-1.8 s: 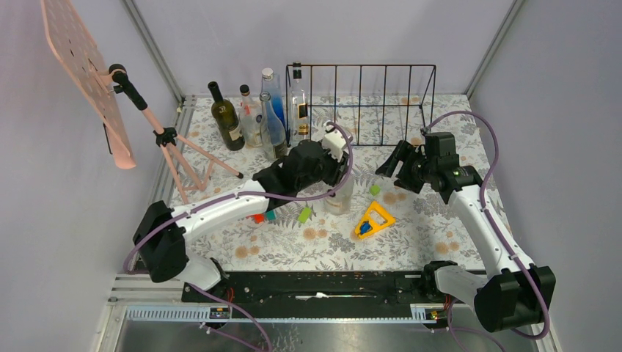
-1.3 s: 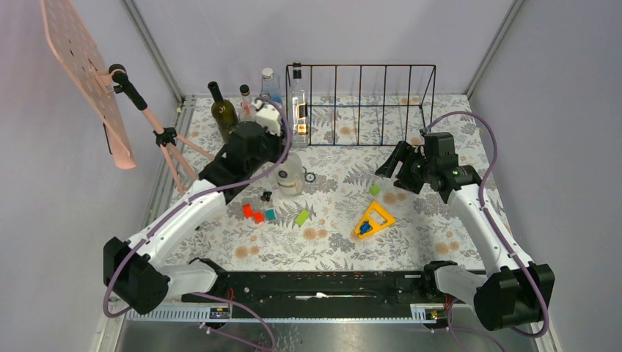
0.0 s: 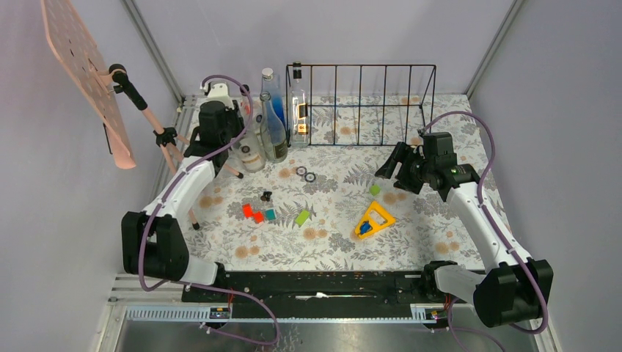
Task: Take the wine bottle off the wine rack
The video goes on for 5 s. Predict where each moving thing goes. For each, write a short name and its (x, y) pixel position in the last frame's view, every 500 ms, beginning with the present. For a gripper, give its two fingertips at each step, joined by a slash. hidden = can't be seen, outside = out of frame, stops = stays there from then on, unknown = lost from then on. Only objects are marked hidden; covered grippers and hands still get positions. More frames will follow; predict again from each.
robot's left gripper: (232, 119)/(240, 117) (231, 111)/(240, 111) (232, 109)/(241, 108) (218, 85)/(238, 82) (205, 85)/(234, 79) (202, 99)/(232, 90) (216, 139)/(243, 128) (216, 147)/(243, 138) stops
robot's right gripper: (377, 174)/(394, 184) (377, 174)/(395, 184) (377, 175)/(394, 185) (377, 175)/(394, 185) (377, 175)/(394, 185) (377, 174)/(395, 185) (377, 163)/(398, 174) (344, 119)/(367, 126) (311, 87)/(333, 89) (297, 80)/(316, 79) (292, 80)/(308, 79)

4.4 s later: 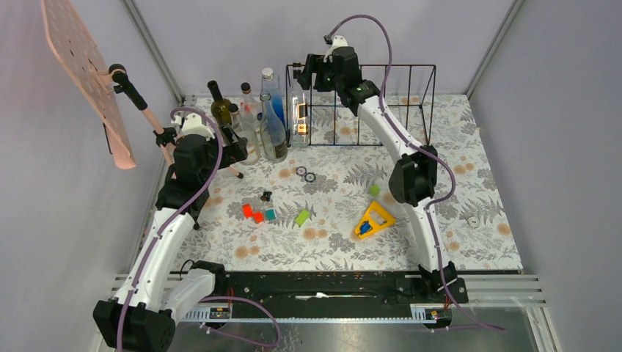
square clear bottle with black and gold label: (299, 110) (299, 110) (299, 110) (299, 110) (299, 110) (299, 110) (298, 116) (297, 123) (295, 141) (298, 151) (299, 153)
small dark-rimmed chip: (301, 171) (301, 171) (301, 171) (301, 171) (301, 171) (301, 171) (301, 171) (301, 171) (298, 185) (297, 191) (296, 193)
robot's right gripper: (298, 80)/(317, 80) (292, 80)/(308, 78) (293, 77)/(307, 76) (290, 80)/(305, 80) (293, 79)/(299, 79) (292, 80)/(298, 79) (291, 91)/(298, 88) (294, 104)/(300, 100) (289, 127)/(295, 122) (292, 136)/(298, 131) (294, 138)/(300, 133)

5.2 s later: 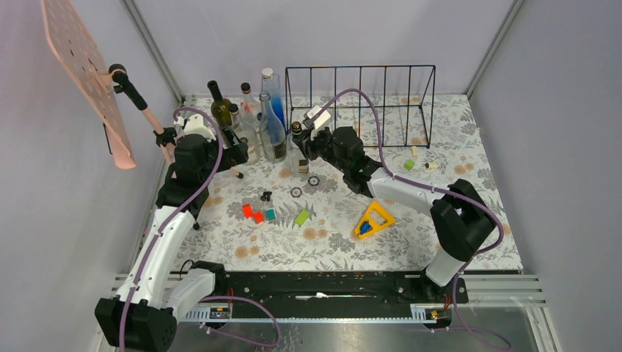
square clear bottle with black and gold label: (299, 154) (297, 151) (297, 151) (299, 150) (309, 154) (346, 175) (352, 182) stops
robot's left gripper: (218, 153)/(246, 145) (218, 153)/(246, 145) (219, 154)/(246, 145) (219, 154)/(246, 145) (219, 154)/(246, 146) (225, 153)/(253, 148) (260, 150)/(288, 155) (292, 154)/(317, 169) (328, 167)/(346, 190) (347, 156)/(365, 178) (358, 148)/(372, 163)
robot's right gripper: (294, 138)/(300, 132) (288, 133)/(298, 125) (286, 130)/(301, 120) (288, 123)/(296, 119) (298, 123)/(306, 118) (335, 146)/(344, 142) (344, 160)/(359, 152) (347, 150)/(371, 141) (375, 142)/(395, 147) (388, 156)/(410, 162) (392, 162)/(414, 167)

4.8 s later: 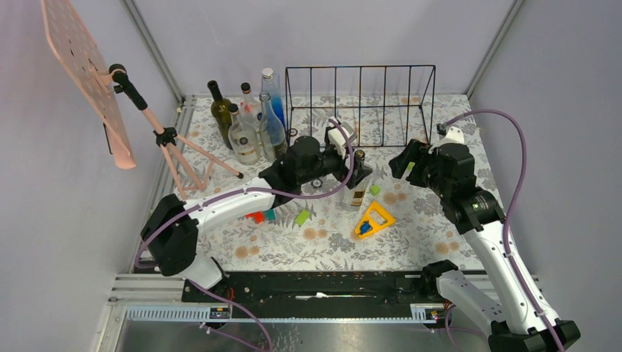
square clear bottle with black and gold label: (355, 184) (353, 183) (335, 172) (295, 157) (271, 151) (264, 151) (260, 150) stops
robot's left gripper: (354, 150)/(372, 170) (362, 153)/(369, 160) (350, 145)/(357, 151) (280, 112)/(289, 114) (248, 116)/(258, 116) (249, 120)/(258, 120) (243, 112)/(262, 113) (221, 113)/(253, 110) (215, 148)/(246, 141) (216, 164)/(246, 157) (210, 154)/(242, 148)
robot's right gripper: (391, 161)/(413, 167) (392, 163)/(414, 168) (392, 164)/(414, 169) (390, 167)/(412, 171) (387, 167)/(409, 171) (386, 169)/(408, 174) (384, 171)/(407, 175) (388, 170)/(414, 177) (396, 176)/(425, 184) (405, 180)/(436, 187) (409, 169)/(441, 177)

